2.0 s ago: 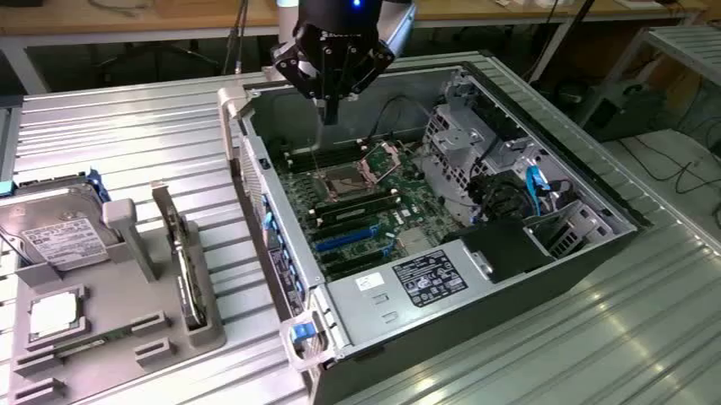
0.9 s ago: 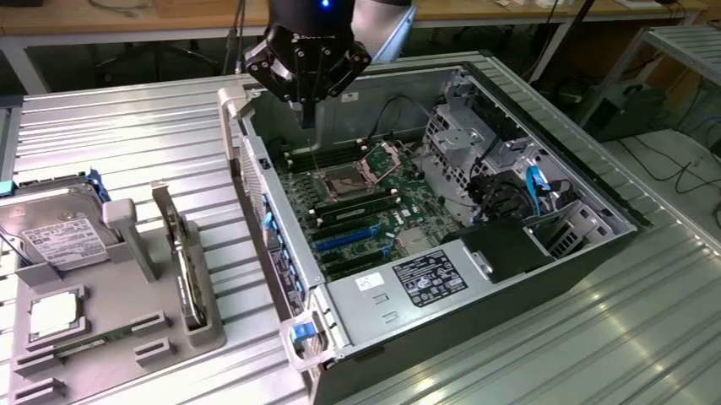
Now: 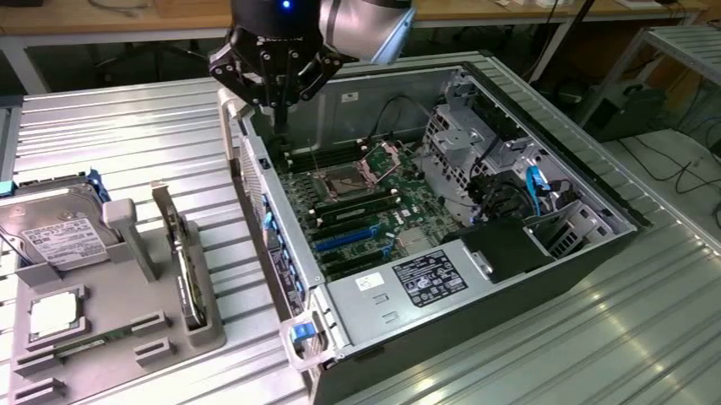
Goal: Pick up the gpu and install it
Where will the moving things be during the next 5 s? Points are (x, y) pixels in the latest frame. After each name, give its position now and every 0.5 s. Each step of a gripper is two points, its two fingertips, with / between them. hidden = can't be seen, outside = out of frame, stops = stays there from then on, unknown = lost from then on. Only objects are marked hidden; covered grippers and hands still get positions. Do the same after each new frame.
gripper: (280, 127)/(279, 127) (266, 129)/(265, 129) (249, 132)/(248, 132) (229, 136)/(228, 136) (212, 138)/(211, 139) (198, 141)/(197, 141) (175, 145)/(175, 145) (159, 148)/(158, 148) (139, 152)/(138, 152) (132, 153)/(131, 153) (132, 153)/(131, 153)

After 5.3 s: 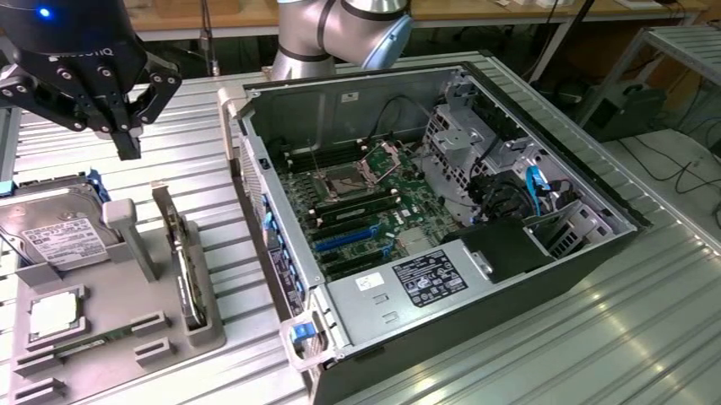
gripper: (132, 153)/(131, 153) (132, 153)/(131, 153) (149, 150)/(114, 155) (161, 146)/(99, 155) (162, 147)/(97, 158) (164, 157)/(98, 170) (166, 169)/(99, 183) (169, 176)/(104, 191) (171, 182)/(107, 197) (172, 185)/(109, 201) (174, 192)/(111, 207)

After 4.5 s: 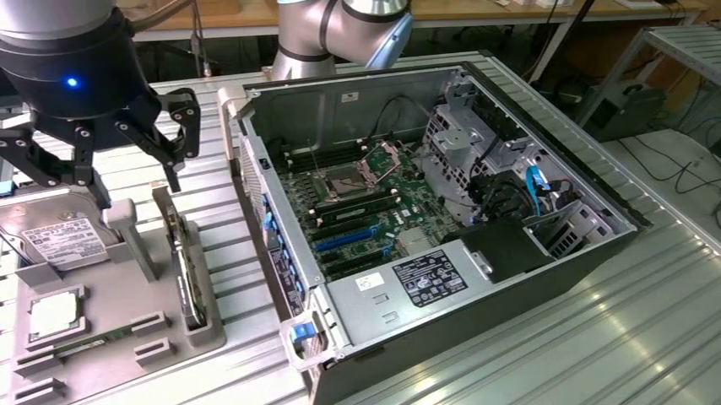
gripper: (172, 185)/(109, 201) (174, 192)/(111, 207) (176, 199)/(115, 215) (178, 203)/(117, 219) (179, 209)/(119, 225) (181, 214)/(121, 230) (182, 219)/(123, 235) (184, 224)/(125, 240) (185, 226)/(126, 243) (186, 231)/(129, 247) (189, 236)/(133, 253)

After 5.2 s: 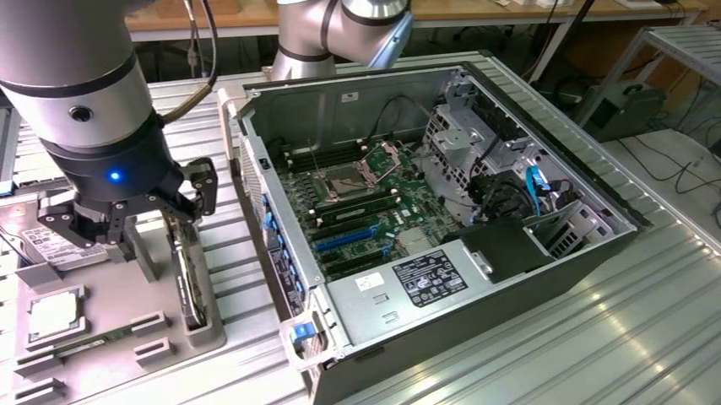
gripper: (191, 237)/(136, 253) (195, 240)/(140, 256) (199, 243)/(145, 260) (200, 246)/(147, 263) (201, 250)/(149, 266) (202, 253)/(150, 269) (203, 256)/(152, 272) (204, 258)/(153, 275) (205, 263)/(155, 280) (206, 268)/(156, 284) (207, 271)/(158, 287)

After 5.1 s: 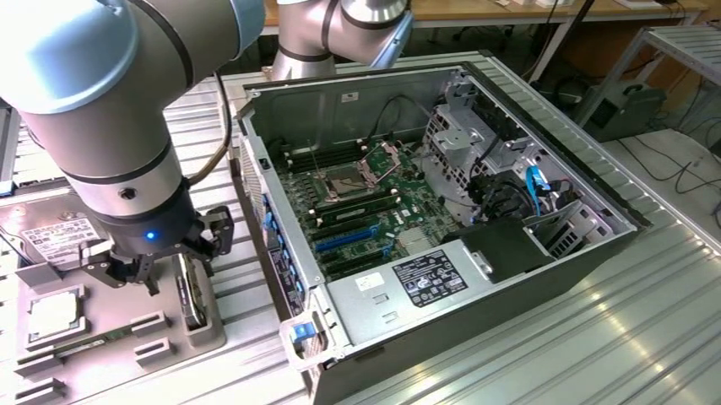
gripper: (208, 271)/(158, 288) (208, 272)/(159, 288) (208, 271)/(160, 287) (208, 272)/(161, 288) (209, 274)/(162, 290) (210, 274)/(163, 290) (210, 274)/(163, 290) (206, 277)/(172, 288) stops

